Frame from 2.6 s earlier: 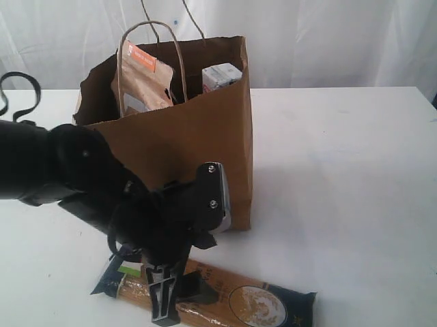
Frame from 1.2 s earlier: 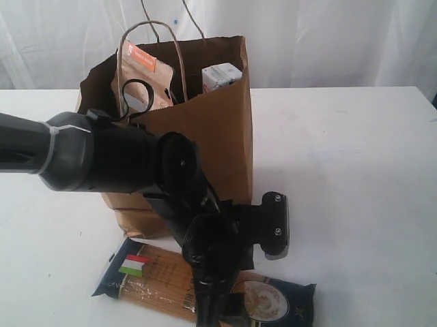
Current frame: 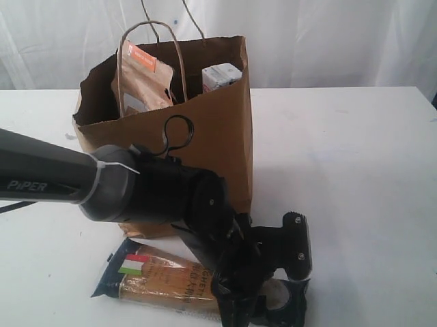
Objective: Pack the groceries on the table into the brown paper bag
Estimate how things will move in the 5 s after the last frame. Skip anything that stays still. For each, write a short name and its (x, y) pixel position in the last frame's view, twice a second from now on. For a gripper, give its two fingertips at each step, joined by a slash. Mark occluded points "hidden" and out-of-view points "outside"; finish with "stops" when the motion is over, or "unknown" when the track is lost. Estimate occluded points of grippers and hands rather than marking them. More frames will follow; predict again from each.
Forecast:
spaghetti packet: (203, 289) (184, 245) (166, 201) (61, 150) (15, 77) (40, 17) (95, 15) (115, 36) (126, 60) (137, 81) (145, 98)
brown pouch with orange label: (145, 92) (145, 92) (145, 92) (145, 92) (145, 92) (145, 92) (146, 94) (151, 95) (157, 95) (163, 95) (171, 95)
robot's left gripper: (266, 286)/outside (263, 275)/(269, 314) (198, 173)/(216, 212) (56, 94)/(86, 131) outside outside outside outside outside outside/(177, 5) (153, 35)/(191, 45)

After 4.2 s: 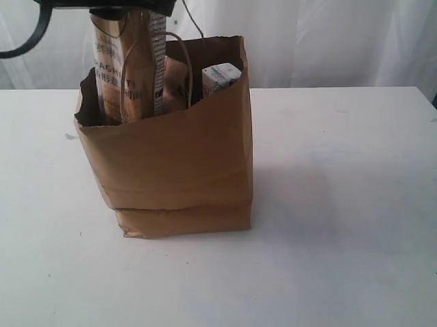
spaghetti packet: (130, 69) (141, 89) (148, 104) (135, 99) (137, 99) (135, 96) (134, 93) stops
brown pouch with orange label: (160, 95) (166, 94) (175, 95) (168, 89) stops
robot's left gripper: outside (141, 15)/(183, 27) (152, 51)/(188, 60) (113, 43)/(150, 47) (119, 45)/(156, 49) (97, 40)/(155, 50) (87, 15)/(147, 23) (90, 11)/(151, 19) outside outside outside

